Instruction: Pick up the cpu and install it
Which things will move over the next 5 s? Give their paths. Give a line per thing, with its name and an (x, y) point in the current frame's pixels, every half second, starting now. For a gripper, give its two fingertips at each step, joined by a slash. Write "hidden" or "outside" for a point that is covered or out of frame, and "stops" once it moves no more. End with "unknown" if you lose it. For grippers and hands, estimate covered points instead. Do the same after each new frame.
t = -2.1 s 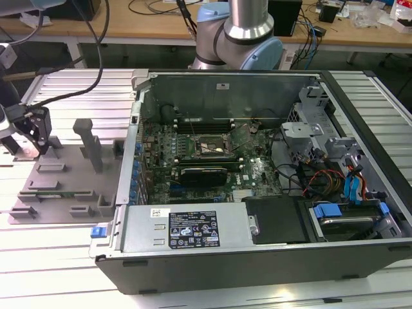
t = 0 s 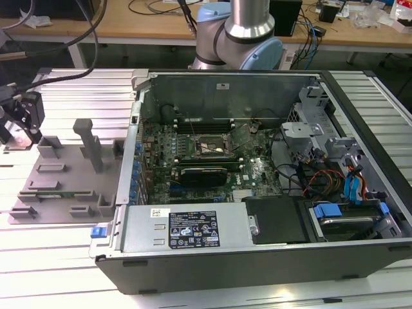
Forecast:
square silver CPU: (19, 141) (16, 137) (13, 133) (10, 128) (8, 124) (6, 121) (4, 117) (2, 114) (1, 111) (0, 109) (0, 106)
gripper: (41, 144)/(16, 145) (38, 140)/(13, 141) (36, 137)/(11, 138) (33, 133)/(7, 134) (31, 129)/(4, 130) (28, 125)/(1, 126) (26, 121)/outside (24, 118)/outside (24, 118)/outside (21, 115)/outside (19, 110)/outside

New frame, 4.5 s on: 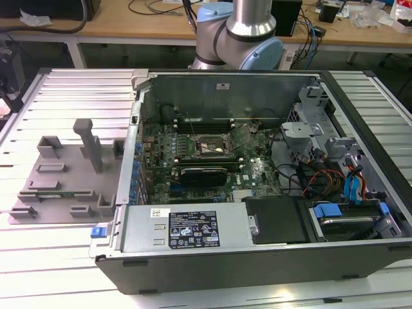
square silver CPU: (0, 109) (0, 106) (0, 102) (0, 101) (0, 101) (0, 99) (1, 98) (3, 98) (9, 98) (17, 98) (26, 98)
gripper: (21, 115)/outside (19, 110)/outside (17, 108)/outside (16, 107)/outside (15, 105)/outside (18, 105)/outside (23, 105)/outside (29, 105)/outside (34, 105)/(5, 105) (41, 105)/(12, 105) (50, 104)/(21, 105)

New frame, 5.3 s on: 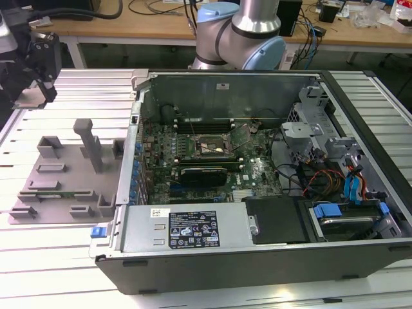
square silver CPU: (30, 98) (38, 98) (45, 98) (54, 98) (62, 98) (70, 98) (81, 98) (90, 98) (98, 98) (109, 98) (122, 97)
gripper: (55, 104)/(26, 105) (62, 104)/(34, 105) (67, 104)/(39, 105) (74, 104)/(46, 105) (85, 104)/(56, 104) (91, 104)/(63, 104) (100, 104)/(72, 104) (110, 103)/(82, 104) (115, 103)/(88, 104) (125, 103)/(98, 104) (135, 103)/(108, 104)

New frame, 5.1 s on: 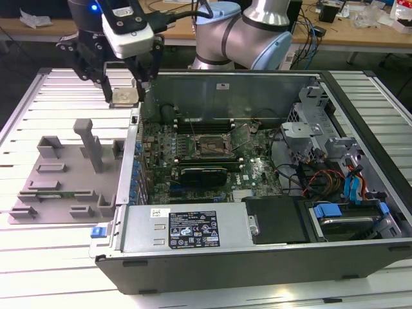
square silver CPU: (124, 97) (144, 97) (164, 97) (183, 97) (203, 97) (216, 98) (220, 98) (222, 100) (222, 103) (222, 104) (222, 106)
gripper: (139, 103)/(111, 104) (158, 103)/(131, 103) (176, 102)/(149, 103) (197, 102)/(170, 103) (213, 102)/(187, 102) (231, 101)/(205, 102) (232, 102)/(207, 103) (233, 103)/(208, 104) (233, 105)/(209, 106) (232, 108)/(208, 108) (233, 109)/(209, 110)

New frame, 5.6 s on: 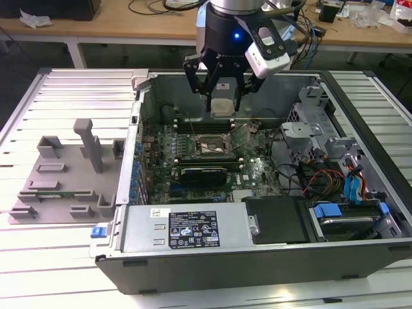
square silver CPU: (223, 108) (222, 109) (221, 111) (220, 113) (219, 115) (219, 116) (218, 119) (218, 120) (217, 123) (216, 126) (216, 127)
gripper: (233, 110)/(209, 111) (233, 113)/(210, 113) (231, 116)/(208, 116) (230, 115)/(208, 116) (229, 117)/(207, 117) (229, 118)/(207, 119) (228, 120)/(207, 121) (227, 121)/(207, 122) (226, 124)/(206, 125) (225, 128)/(205, 129) (225, 129)/(205, 130)

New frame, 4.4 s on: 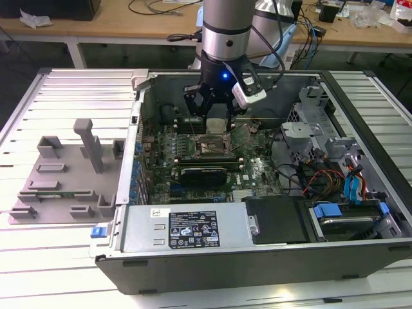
gripper: (225, 128)/(206, 128) (225, 129)/(205, 129) (226, 131)/(207, 131) (226, 131)/(207, 132) (226, 132)/(207, 132) (226, 132)/(207, 132) (226, 132)/(207, 132) (226, 132)/(207, 132) (227, 134)/(207, 131) stops

